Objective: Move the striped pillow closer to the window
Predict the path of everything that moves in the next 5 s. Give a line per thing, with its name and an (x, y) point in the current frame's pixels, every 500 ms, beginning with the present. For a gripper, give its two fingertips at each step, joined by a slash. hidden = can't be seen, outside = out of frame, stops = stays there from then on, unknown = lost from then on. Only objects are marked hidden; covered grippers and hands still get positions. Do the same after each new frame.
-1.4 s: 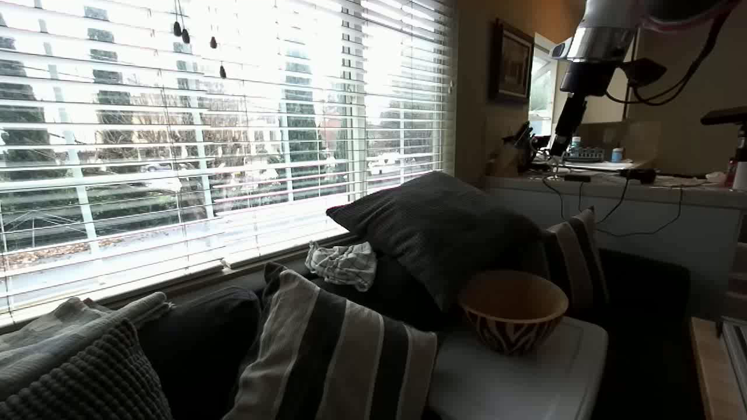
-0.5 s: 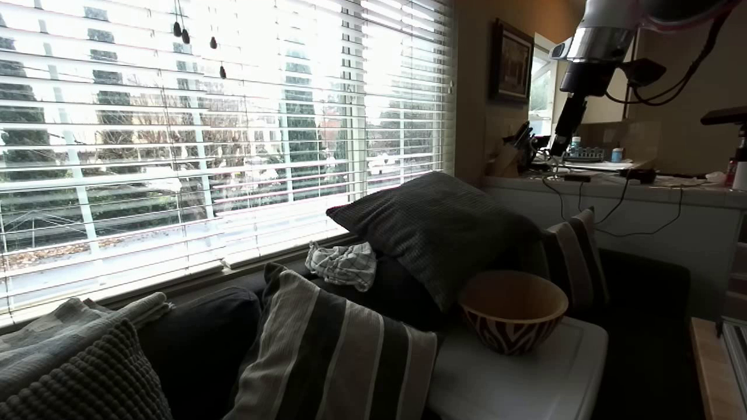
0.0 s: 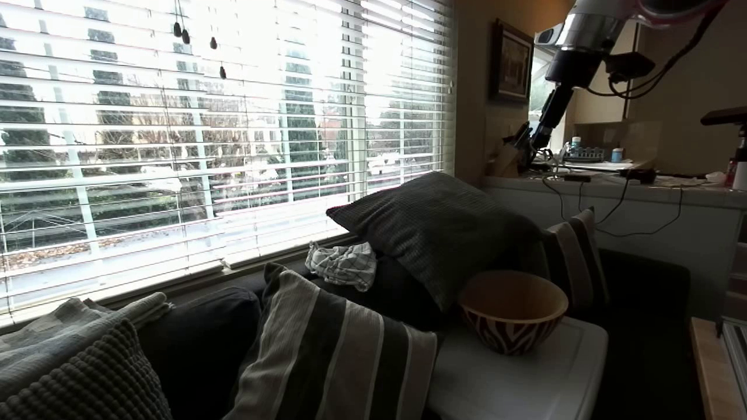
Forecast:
gripper: (538, 142)/(538, 148) (472, 132)/(482, 140) (422, 158)/(438, 169) (406, 182)/(437, 184) (420, 208)/(453, 205) (417, 209)/(450, 207) (375, 221)/(399, 227) (332, 241)/(349, 253) (306, 259)/(323, 273) (298, 275)/(314, 288) (300, 292)/(314, 300)

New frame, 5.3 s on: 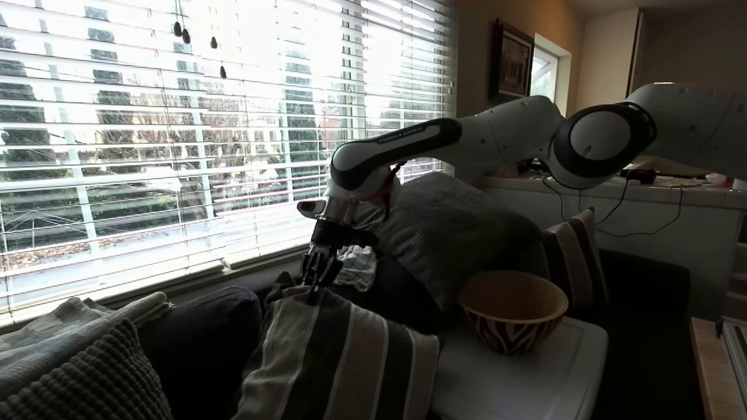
striped pillow: (330, 381) (324, 370) (310, 343) (277, 281) (242, 221) (242, 218) (238, 213) (221, 199) (185, 174) (194, 161) (221, 155)
gripper: (307, 300)/(315, 303) (307, 288)/(308, 288) (296, 240)/(296, 240) (277, 165)/(278, 165) (259, 84)/(259, 85) (259, 101)/(260, 102) (254, 105)/(255, 106) (238, 71)/(239, 72) (208, 35)/(209, 36) (205, 16)/(206, 18) (227, 28)/(228, 30)

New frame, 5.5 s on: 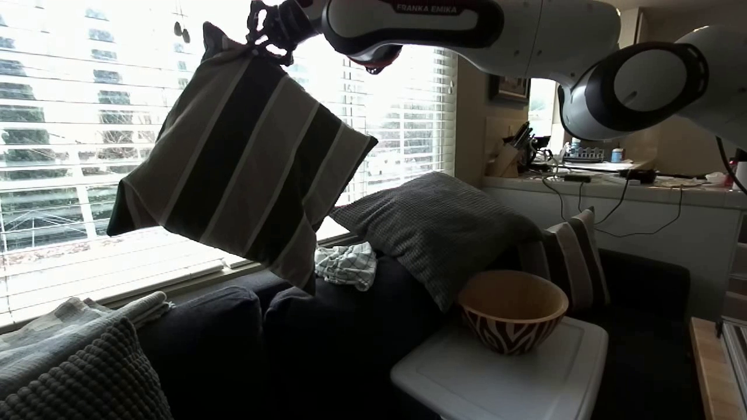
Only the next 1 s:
striped pillow: (245, 163) (238, 166) (243, 190)
gripper: (243, 50)/(244, 52) (242, 51)/(243, 52) (245, 82)/(246, 83)

